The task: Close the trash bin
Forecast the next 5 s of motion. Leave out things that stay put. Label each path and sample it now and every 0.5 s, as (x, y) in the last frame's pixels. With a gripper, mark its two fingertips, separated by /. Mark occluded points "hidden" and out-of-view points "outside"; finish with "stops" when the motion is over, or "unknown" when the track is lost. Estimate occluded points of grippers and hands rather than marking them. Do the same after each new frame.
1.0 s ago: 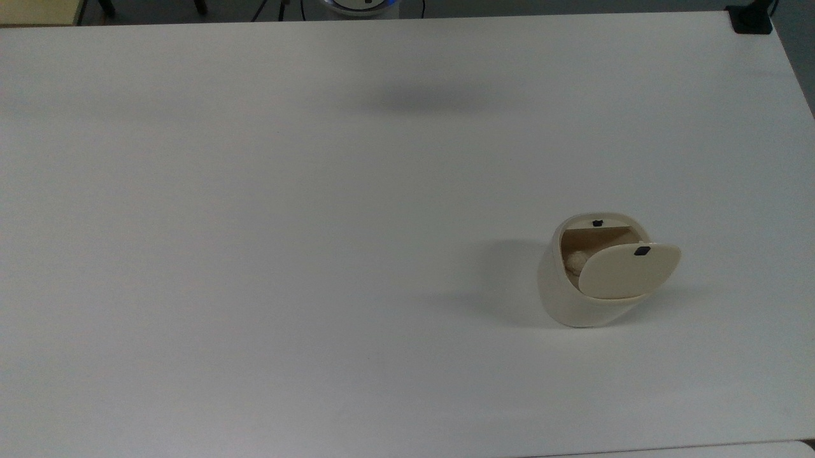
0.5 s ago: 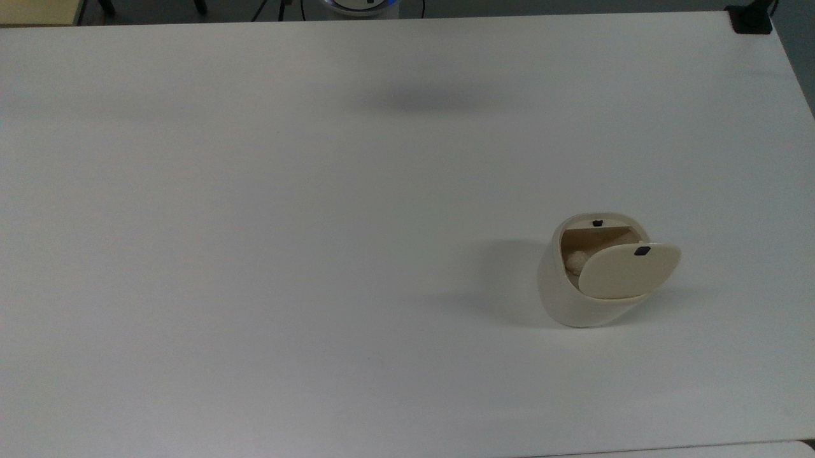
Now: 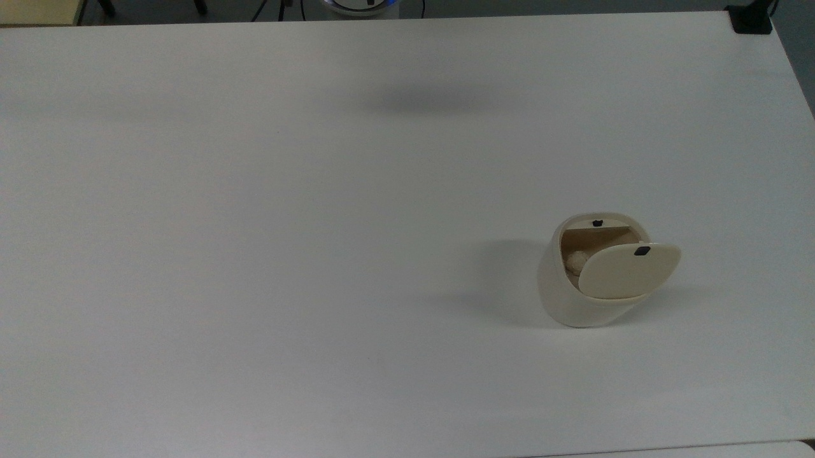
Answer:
gripper: (294, 2)/(368, 1) (320, 33)/(389, 28) (434, 91)/(443, 91) (550, 178)/(550, 178) (595, 236)/(596, 236) (612, 263)/(612, 263) (623, 262)/(623, 262) (623, 261)/(623, 261) (623, 246)/(623, 247) (610, 241)/(611, 241) (609, 240)/(609, 240)

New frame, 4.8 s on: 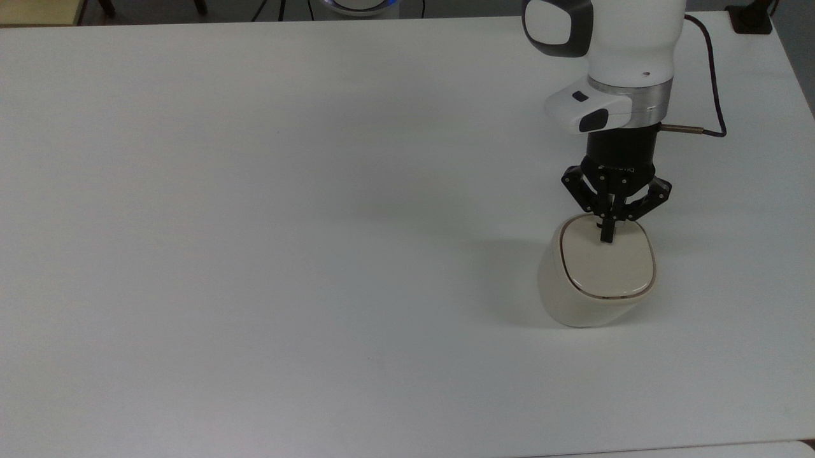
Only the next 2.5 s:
gripper: (609, 240)/(609, 240) (609, 239)/(610, 239) (604, 231)/(605, 231) (569, 155)/(570, 156) (460, 68)/(485, 73) outside

